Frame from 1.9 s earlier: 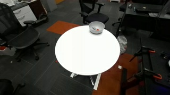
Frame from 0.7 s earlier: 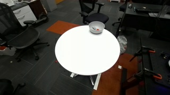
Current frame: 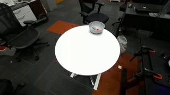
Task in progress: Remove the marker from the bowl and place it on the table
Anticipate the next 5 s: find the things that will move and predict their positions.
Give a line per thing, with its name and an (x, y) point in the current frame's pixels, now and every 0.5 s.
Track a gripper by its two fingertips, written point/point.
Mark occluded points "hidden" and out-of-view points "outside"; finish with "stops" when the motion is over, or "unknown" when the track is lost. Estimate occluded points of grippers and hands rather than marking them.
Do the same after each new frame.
gripper: outside outside/(108, 2) (111, 4)/(103, 7) (111, 15)/(104, 18) (111, 15)/(103, 19) (107, 17)/(100, 21) (104, 18)/(98, 22) (103, 23)/(97, 26) (100, 23)/(95, 26) (101, 24)/(95, 27) (100, 25)/(95, 29)

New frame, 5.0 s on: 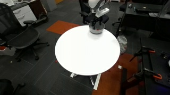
grey marker with red cap: (96, 29) (96, 29) (96, 29) (97, 28) (97, 28) (98, 26) (99, 26) (101, 31) (102, 37) (102, 40) (100, 42)
gripper: (100, 25)/(95, 29) (100, 26)/(95, 30) (98, 29)/(96, 30) (98, 29)/(96, 30) (98, 28)/(96, 29) (97, 26)/(96, 27) (98, 25)/(97, 27) (100, 31)/(99, 33) (103, 37)/(103, 39) (101, 40)/(101, 43) (99, 39)/(99, 44)

